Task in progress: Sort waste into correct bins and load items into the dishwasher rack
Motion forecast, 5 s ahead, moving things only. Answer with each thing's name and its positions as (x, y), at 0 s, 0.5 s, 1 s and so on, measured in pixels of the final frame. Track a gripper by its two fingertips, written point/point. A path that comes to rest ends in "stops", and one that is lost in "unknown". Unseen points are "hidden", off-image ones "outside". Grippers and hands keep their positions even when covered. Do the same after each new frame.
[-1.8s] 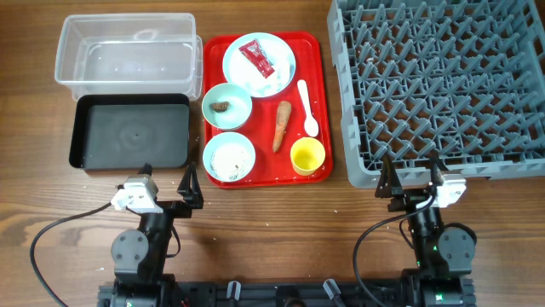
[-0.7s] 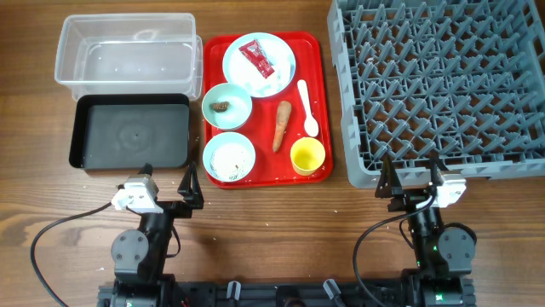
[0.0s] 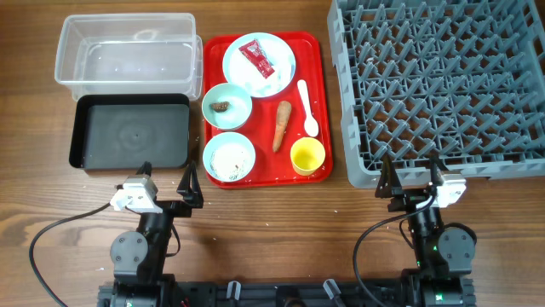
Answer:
green bowl: (227, 107) (227, 107) (227, 107) (227, 107) (227, 107) (227, 107) (208, 105) (185, 104) (159, 110) (172, 99) (195, 83)
brown food scrap: (220, 107) (220, 107) (220, 107) (220, 107) hidden hidden hidden (179, 111) hidden hidden hidden
robot's left gripper: (149, 163)/(190, 161) (147, 161)/(189, 160) (127, 98)/(176, 91) (202, 72)/(244, 74) (245, 103)/(269, 105) (251, 105)/(251, 105) (252, 101)/(252, 101) (211, 88)/(211, 88) (152, 94)/(152, 94) (128, 78)/(128, 78) (136, 80)/(136, 80)

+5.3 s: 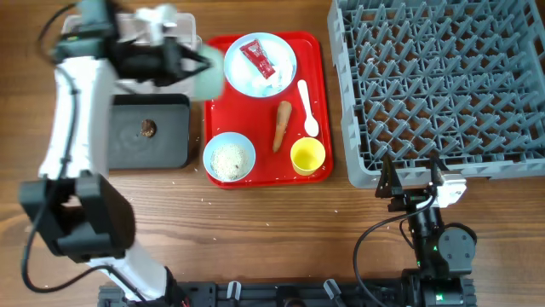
green bowl: (209, 73) (233, 99) (234, 109) stops
light blue bowl: (229, 157) (229, 157) (229, 157) (229, 157) (229, 157) (231, 156) (206, 140) (150, 113) (128, 107) stops
white rice: (230, 162) (230, 162) (230, 162) (230, 162) (230, 162) (232, 162) (205, 145) (143, 123) (122, 132) (119, 138) (119, 136)
robot's left gripper: (214, 65)/(214, 65) (259, 104)/(259, 104) (243, 109)/(261, 115) (236, 124)/(257, 122) (250, 156)/(258, 155) (254, 163)/(254, 163) (237, 131)/(237, 131) (145, 93)/(145, 93) (125, 99)/(125, 99) (110, 90)/(110, 90) (113, 94)/(113, 94)

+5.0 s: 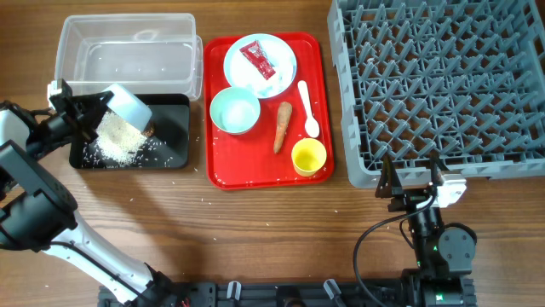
light blue bowl: (129, 106) (135, 101) (184, 102) (207, 126) (229, 150) (238, 159) stops
robot's left gripper: (113, 94)/(113, 94) (110, 86)/(110, 86) (184, 93)/(184, 93) (259, 141)/(259, 141) (259, 155)/(260, 155) (250, 152)/(271, 154) (234, 34)/(276, 42) (258, 54)/(291, 68) (273, 71)/(275, 71) (263, 51)/(263, 51) (160, 29)/(160, 29)

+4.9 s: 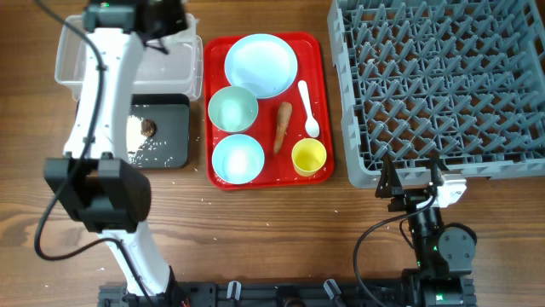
yellow cup: (308, 156) (308, 156) (308, 156) (308, 156) (308, 156) (308, 156) (308, 156) (308, 156) (314, 154) (309, 146) (304, 123)
robot's left gripper: (174, 20)/(174, 20) (140, 55)/(176, 41) (146, 46)/(185, 35) (200, 47)/(239, 45) (231, 76)/(252, 77) (251, 87)/(267, 89) (266, 131)/(292, 134) (284, 143)/(306, 145) (298, 152)/(303, 153) (296, 153)/(296, 153) (284, 103)/(284, 103)
robot's right gripper: (387, 156)/(430, 154) (387, 156)/(430, 154) (387, 156)/(430, 154) (387, 156)/(430, 154) (387, 156)/(430, 154) (387, 156)/(430, 154) (387, 156)/(430, 154) (387, 156)/(430, 154) (387, 156)/(430, 154) (387, 156)/(430, 154) (374, 164)/(414, 143)

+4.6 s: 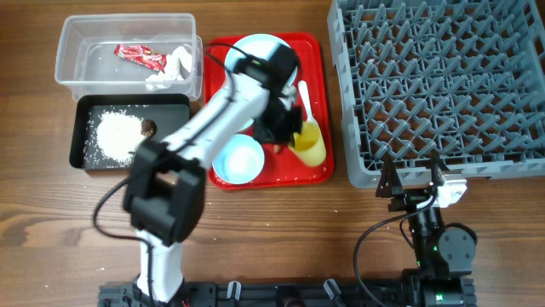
yellow cup: (307, 144) (304, 117) (300, 91) (307, 86) (313, 96) (316, 94) (315, 94) (314, 94) (316, 93) (317, 91) (332, 84)
robot's left gripper: (293, 144)/(294, 144) (280, 96)/(280, 96) (284, 85)/(284, 85) (299, 95)/(299, 95) (303, 101)/(303, 101) (305, 98)/(305, 98) stops
robot's right gripper: (388, 156)/(431, 154) (367, 165)/(405, 138) (339, 133)/(347, 82) (333, 98)/(335, 77) (328, 97)/(327, 76) (316, 104)/(316, 86) (315, 99)/(315, 86) (314, 101)/(315, 89) (313, 104)/(314, 90) (314, 104)/(314, 91) (327, 96)/(327, 84)

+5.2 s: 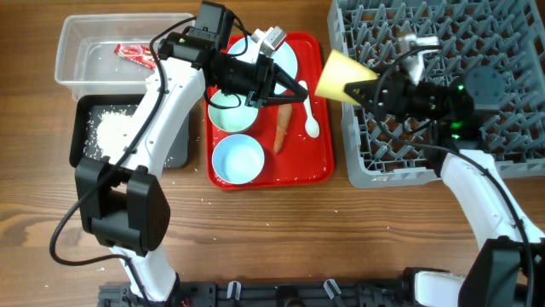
yellow cup: (346, 78) (386, 71) (399, 88) (413, 107) (419, 128) (410, 139) (404, 138) stops
carrot: (282, 125) (282, 125) (282, 125) (282, 125) (282, 125) (282, 125) (282, 125) (282, 125) (282, 125) (282, 127) (250, 104)
robot's left gripper: (305, 96)/(306, 95) (300, 96)/(303, 95) (287, 96)/(292, 95) (268, 92)/(280, 91) (259, 96)/(275, 95) (257, 98)/(275, 97) (256, 99)/(275, 98) (258, 106)/(281, 107) (270, 111)/(293, 116) (282, 123)/(292, 125) (283, 103)/(287, 103)
robot's right gripper: (346, 87)/(346, 77) (388, 78)/(388, 71) (395, 84)/(401, 89) (430, 89)/(454, 102) (407, 126)/(433, 137) (400, 128)/(435, 142) (406, 83)/(445, 100) (373, 60)/(411, 75) (387, 64)/(426, 82) stops

